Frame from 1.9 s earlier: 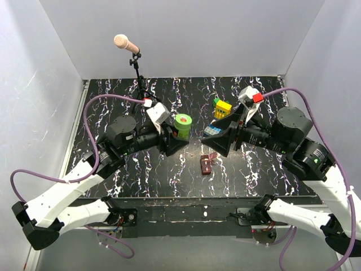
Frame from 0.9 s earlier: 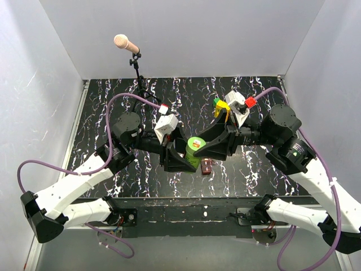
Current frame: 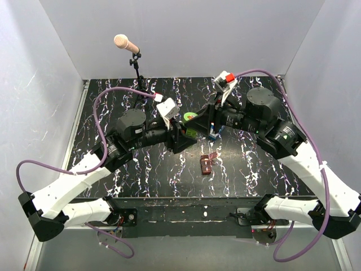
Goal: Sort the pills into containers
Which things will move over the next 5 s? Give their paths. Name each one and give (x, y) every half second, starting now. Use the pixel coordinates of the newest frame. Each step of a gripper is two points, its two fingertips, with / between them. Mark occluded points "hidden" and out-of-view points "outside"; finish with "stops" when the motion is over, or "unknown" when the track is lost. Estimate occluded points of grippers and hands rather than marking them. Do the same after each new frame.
green pill bottle: (190, 124) (194, 119) (187, 116) (190, 134) (193, 138) (194, 139) (196, 139) (200, 141) (216, 144) (239, 147) (242, 151)
robot's left gripper: (190, 130)/(196, 138) (191, 124)/(199, 131) (186, 123)/(194, 130) (192, 139)/(195, 149) (196, 142)/(199, 152) (196, 141)/(199, 151) (191, 132)/(199, 151) (181, 129)/(193, 146) (177, 129)/(189, 147) (180, 133)/(192, 149) (182, 135)/(194, 151)
robot's right gripper: (185, 124)/(191, 117) (188, 116)/(197, 112) (194, 127)/(206, 117) (192, 138)/(201, 125) (185, 138)/(192, 129) (186, 137)/(191, 129) (188, 136)/(194, 128) (192, 135)/(201, 129) (210, 136)/(222, 134) (238, 136)/(249, 140) (243, 140)/(253, 144)

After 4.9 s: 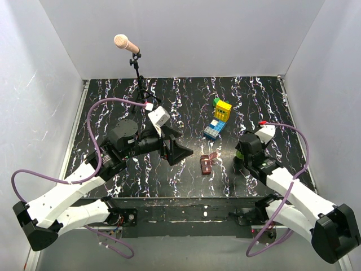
robot's left gripper: (182, 135)/(193, 151) (182, 134)/(194, 151) (183, 134)/(194, 151) (181, 134)/(193, 150) (177, 141)/(194, 147) (173, 151)/(191, 149) (182, 161)/(196, 157) (189, 161)/(200, 156) (200, 168)/(208, 166) stops
robot's right gripper: (243, 140)/(253, 145) (243, 140)/(253, 144) (239, 140)/(254, 146) (239, 135)/(256, 142) (235, 129)/(253, 136) (221, 136)/(236, 139) (210, 150)/(224, 153) (208, 159)/(220, 163) (212, 155)/(221, 159) (211, 154)/(218, 157) (210, 153)/(215, 155)

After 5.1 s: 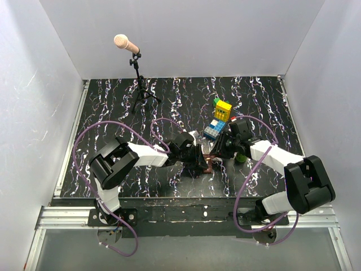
robot's left gripper: (202, 167)/(206, 167) (203, 167)/(207, 167) (203, 167)/(207, 167) (203, 167)/(207, 167) (203, 167)/(207, 167) (203, 167)/(207, 167) (203, 167)/(207, 167) (203, 167)/(207, 167) (203, 167)/(208, 166) (200, 165)/(212, 165) (187, 155)/(204, 157)
robot's right gripper: (210, 153)/(214, 155) (210, 152)/(213, 153) (209, 152)/(210, 153) (204, 150)/(207, 152) (205, 153)/(207, 154) (206, 154)/(206, 154) (206, 154)/(206, 154) (207, 153)/(207, 153) (211, 141)/(211, 141) (212, 141)/(213, 142) (209, 138)/(221, 141)

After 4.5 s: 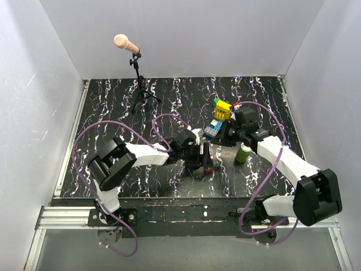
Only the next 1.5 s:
robot's left gripper: (200, 165)/(212, 165) (187, 154)/(203, 156) (162, 142)/(179, 140) (132, 133)/(154, 133)
robot's right gripper: (212, 141)/(213, 142) (210, 138)/(221, 141) (213, 137)/(228, 142) (224, 138)/(241, 142)

